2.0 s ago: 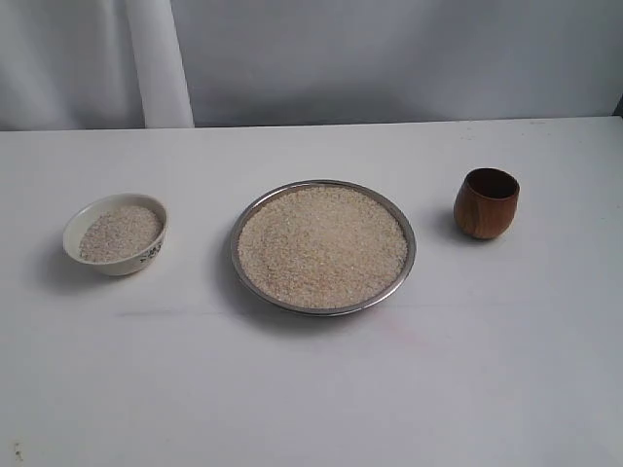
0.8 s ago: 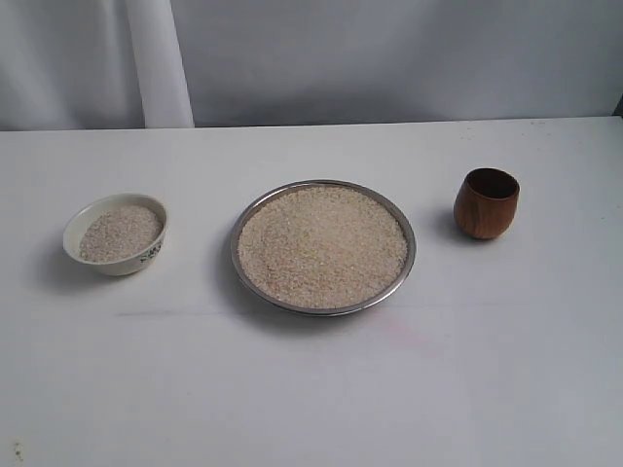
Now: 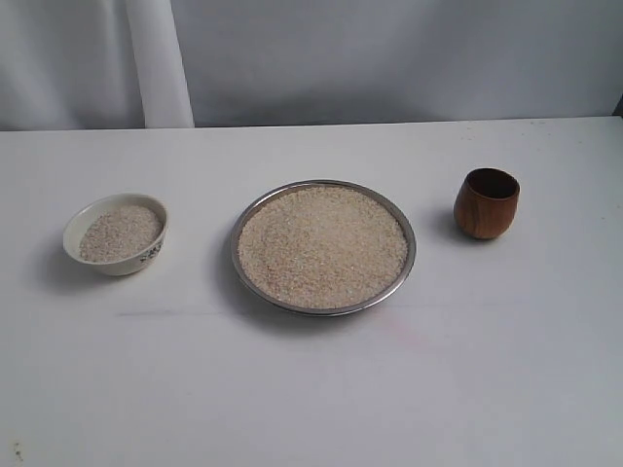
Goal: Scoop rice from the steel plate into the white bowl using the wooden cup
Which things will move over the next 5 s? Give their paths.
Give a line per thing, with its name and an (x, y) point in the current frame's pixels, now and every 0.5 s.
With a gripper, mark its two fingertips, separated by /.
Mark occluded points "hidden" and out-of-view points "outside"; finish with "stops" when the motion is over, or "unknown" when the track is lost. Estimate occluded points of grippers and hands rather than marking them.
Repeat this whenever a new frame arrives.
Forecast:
robot's right gripper: outside outside (619, 47)/(619, 47) (506, 139)/(506, 139) (448, 184)/(524, 161) (456, 192)/(536, 174) (444, 208)/(517, 191) (434, 208)/(502, 192) (446, 193)/(518, 180) (437, 192)/(507, 173) (434, 185)/(503, 168)

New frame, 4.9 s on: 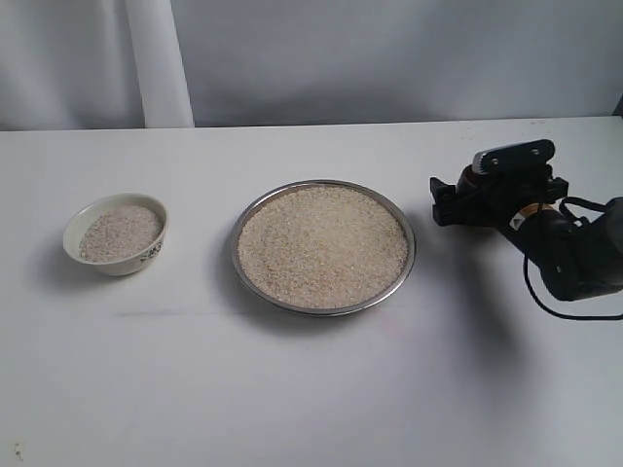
wooden cup: (486, 199) (484, 197) (457, 163) (429, 129) (402, 95) hidden (375, 190) (362, 216) hidden hidden hidden
robot's right gripper: (435, 184)/(504, 167) (441, 190)/(495, 177) (442, 192)/(492, 180) (438, 172)/(489, 150) (364, 122)/(396, 60) (400, 183)/(389, 121) (394, 222)/(368, 168) (378, 247)/(354, 196) (357, 256)/(340, 203) (341, 262)/(333, 207) (337, 261)/(343, 206)

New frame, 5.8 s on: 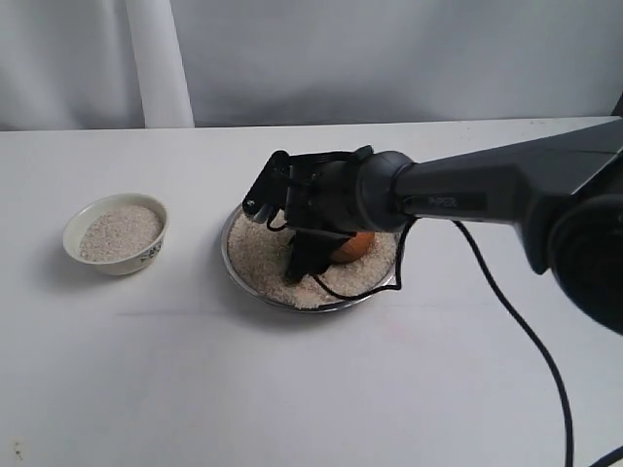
wooden cup: (339, 234) (339, 224) (302, 162) (250, 95) hidden hidden (162, 169) (151, 168) (147, 169) (145, 165) (143, 160)
robot's right gripper: (319, 252)/(348, 205) (302, 243)/(340, 203) (273, 183)/(316, 142) (196, 96)/(245, 50) (120, 136)/(155, 81) (143, 178)/(161, 122) (154, 186)/(155, 129) (147, 187)/(121, 133) (153, 197)/(116, 150) (156, 186)/(114, 143) (155, 172)/(107, 133)

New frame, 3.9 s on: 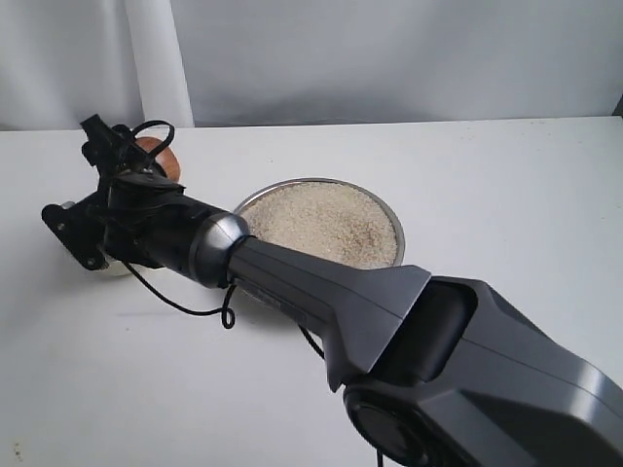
wooden cup: (148, 170) (146, 166) (143, 161) (140, 155) (134, 143) (129, 130) (178, 119) (263, 124) (347, 153) (372, 154) (369, 187)
robot's right gripper: (149, 192)/(114, 143) (156, 188)/(114, 144) (155, 175)/(108, 135) (144, 170)/(93, 133) (129, 145)/(72, 107) (144, 155)/(88, 119) (129, 156)/(120, 89) (253, 137)/(278, 82) (343, 186)/(350, 132) (369, 192)/(359, 139) (373, 218)/(359, 169)

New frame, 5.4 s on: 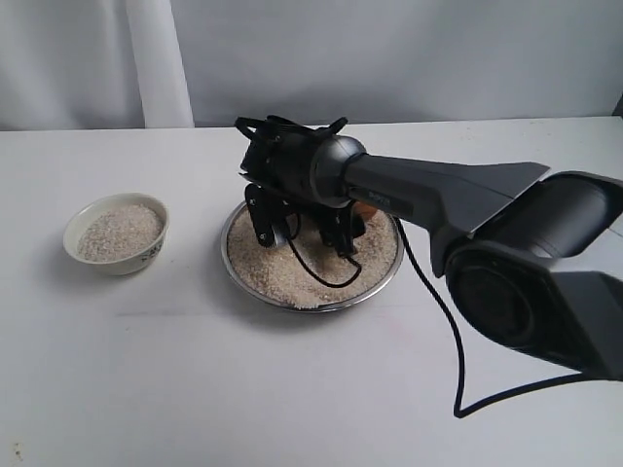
wooden cup: (348, 202) (328, 206) (319, 217) (319, 220) (322, 221) (321, 220) (317, 216) (291, 165) (192, 109) hidden (158, 171)
robot's right gripper: (352, 232)/(335, 185) (327, 244)/(313, 196) (306, 259)/(312, 212) (294, 259)/(308, 217) (292, 261)/(310, 222) (291, 255)/(316, 218) (282, 236)/(308, 199) (273, 197)/(302, 160) (134, 143)/(169, 91) (139, 176)/(152, 116) (145, 199)/(133, 140)

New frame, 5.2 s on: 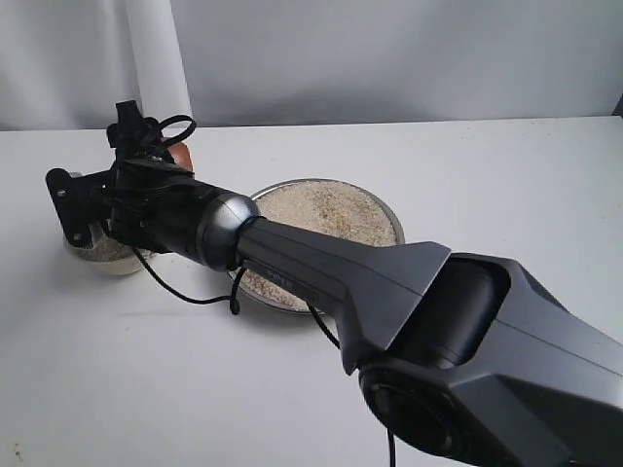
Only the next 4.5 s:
wooden cup: (158, 171) (158, 170) (153, 162) (137, 158) (126, 150) (165, 118) (252, 107) (268, 176) (285, 226) (318, 208)
robot's right gripper: (153, 193)/(136, 136) (158, 192)/(128, 141) (154, 181)/(116, 133) (145, 174)/(95, 133) (133, 170)/(79, 131) (137, 145)/(131, 76) (226, 145)/(244, 85) (240, 216)/(258, 164) (258, 264)/(272, 214) (314, 251)/(318, 200)

